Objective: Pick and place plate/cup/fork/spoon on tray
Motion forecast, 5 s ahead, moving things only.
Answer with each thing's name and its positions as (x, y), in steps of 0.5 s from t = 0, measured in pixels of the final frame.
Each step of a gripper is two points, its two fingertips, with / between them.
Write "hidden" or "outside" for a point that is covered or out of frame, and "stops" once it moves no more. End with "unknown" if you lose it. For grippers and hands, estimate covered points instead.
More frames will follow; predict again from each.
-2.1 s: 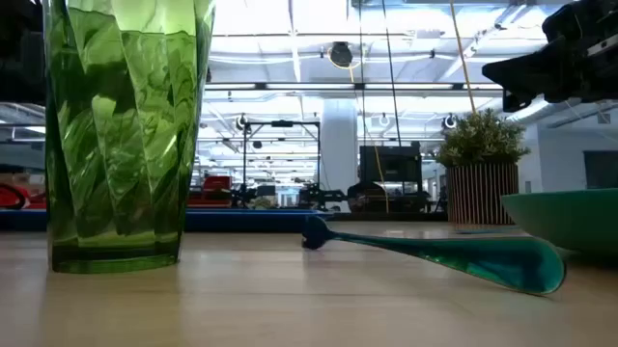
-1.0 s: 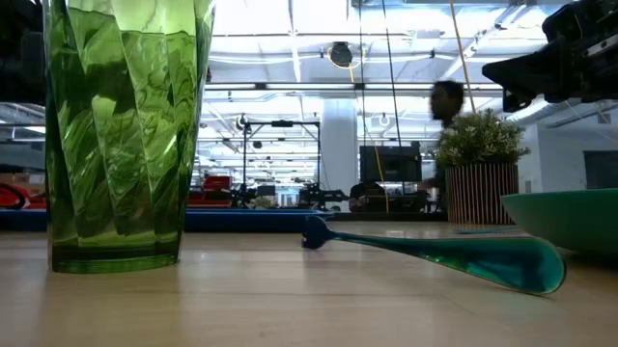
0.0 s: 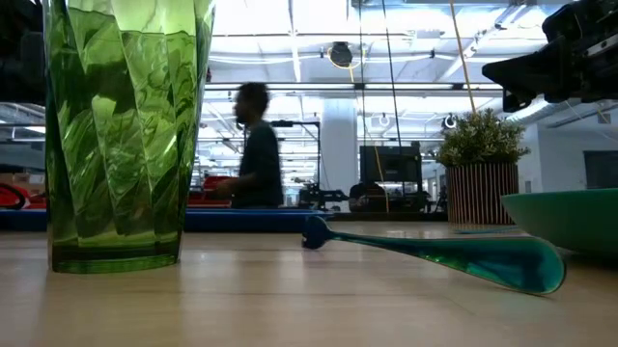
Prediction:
robot's left gripper: (155, 89)/(154, 89) (155, 89)/(154, 88) (155, 78)/(155, 77) outside outside outside outside outside outside outside outside

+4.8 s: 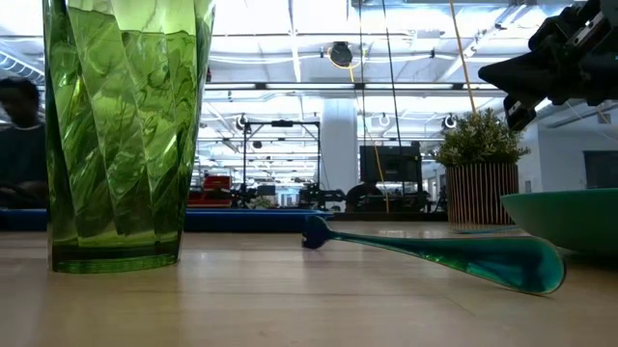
green translucent cup: (126, 127) (126, 127) (126, 127) (158, 114) (181, 75) (176, 84) (172, 93) (163, 103) (151, 110) (140, 126) (134, 155)
robot's left gripper: outside (106, 17)/outside (86, 24)/(30, 12) (97, 35)/(93, 34) (141, 12)/(137, 11) (170, 40)/(169, 40) (174, 64)/(173, 64) (166, 83)/(166, 83) (158, 93)/(158, 93) (155, 98)/(156, 98) (155, 139)/(155, 139)

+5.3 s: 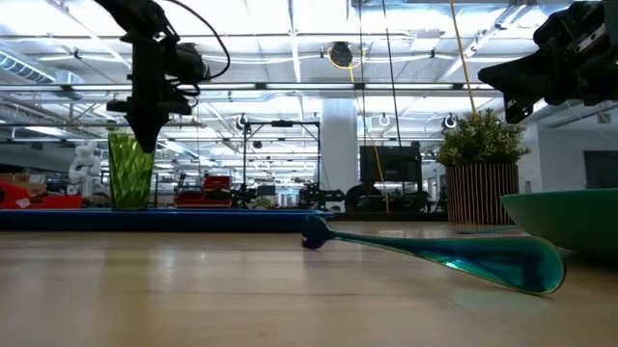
robot's left gripper: (146, 152)/(147, 152) (147, 159)/(149, 159) (150, 154)/(159, 156) (164, 133)/(172, 135) (183, 86)/(192, 86) (207, 47)/(214, 45) (242, 38)/(251, 32) (259, 36)/(268, 31) stops
robot's right gripper: (481, 82)/(481, 82) (481, 82)/(481, 82) (478, 84)/(478, 84) (475, 87)/(475, 87) (478, 100)/(475, 107) (499, 98)/(491, 110) outside/(589, 14) outside outside outside outside

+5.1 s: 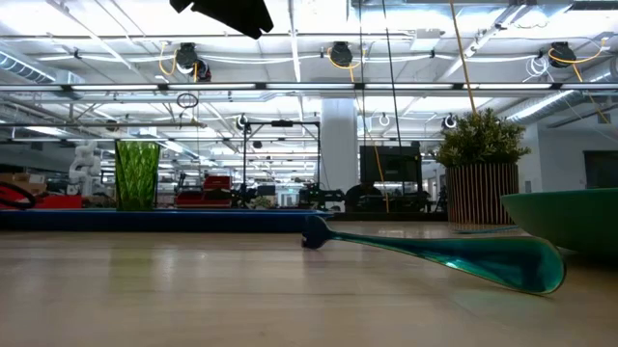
green plate: (594, 222) (582, 189) (548, 139) (432, 50) (333, 71) (272, 104) (234, 135) (196, 166) (172, 186) (168, 194) (164, 204)
robot's left gripper: (261, 37)/(271, 31) (261, 39)/(272, 33) (259, 41)/(267, 38) (221, 28)/(226, 24) (202, 21)/(206, 18) (196, 10)/(203, 9) stops
robot's right gripper: outside outside outside (499, 31)/(499, 31) (386, 55)/(386, 55) (307, 97)/(307, 97) (237, 146)/(237, 146) (196, 178)/(196, 178) (195, 185)/(195, 185) (193, 199)/(193, 198) (192, 197)/(191, 193)

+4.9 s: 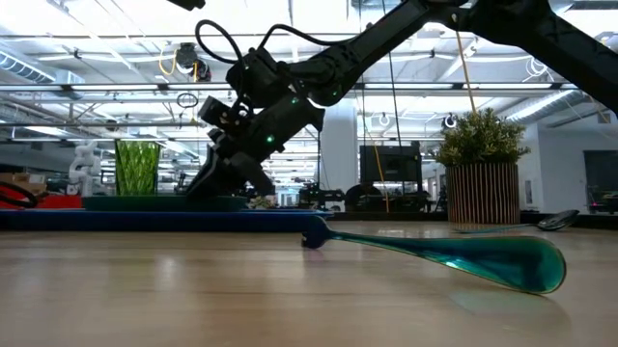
iridescent metal fork: (435, 252) (435, 252) (435, 252) (435, 252) (435, 252) (435, 252) (435, 252) (426, 251) (416, 251) (418, 252) (427, 254)
robot's left gripper: (195, 8)/(204, 7) (195, 8)/(205, 6) outside outside outside outside stops
robot's right gripper: (192, 198)/(191, 194) (201, 169)/(200, 165) (243, 97)/(243, 99) (296, 106)/(299, 108) (342, 139)/(343, 144) (355, 189)/(358, 190) (350, 217)/(357, 215) (345, 213)/(352, 212) (334, 239)/(342, 236) (325, 201)/(338, 203) (333, 215)/(352, 218)

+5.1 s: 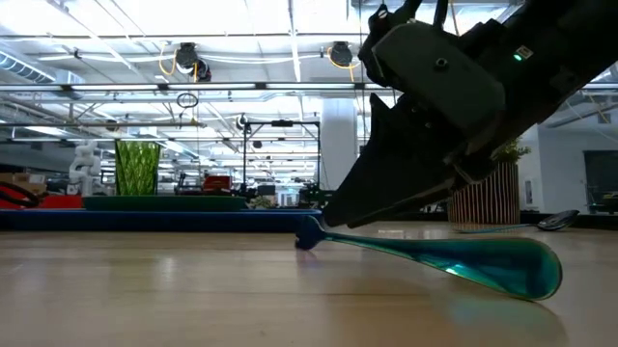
iridescent metal fork: (429, 254) (416, 251) (416, 247) (424, 243) (419, 240) (399, 195) (384, 100) (380, 44) (376, 28) (373, 23) (368, 21)
robot's left gripper: outside outside outside outside outside outside outside (254, 22)/(257, 10) (294, 23)/(293, 21) (297, 23)/(295, 22) (292, 24)/(291, 24)
robot's right gripper: (334, 217)/(352, 219) (334, 253)/(343, 252) (340, 235)/(341, 234) (341, 231)/(351, 225) (360, 246)/(364, 243) (362, 209)/(362, 208) (359, 106)/(359, 106) (363, 35)/(363, 35) (363, 31)/(363, 31) (361, 27)/(361, 27) (365, 28)/(360, 25)

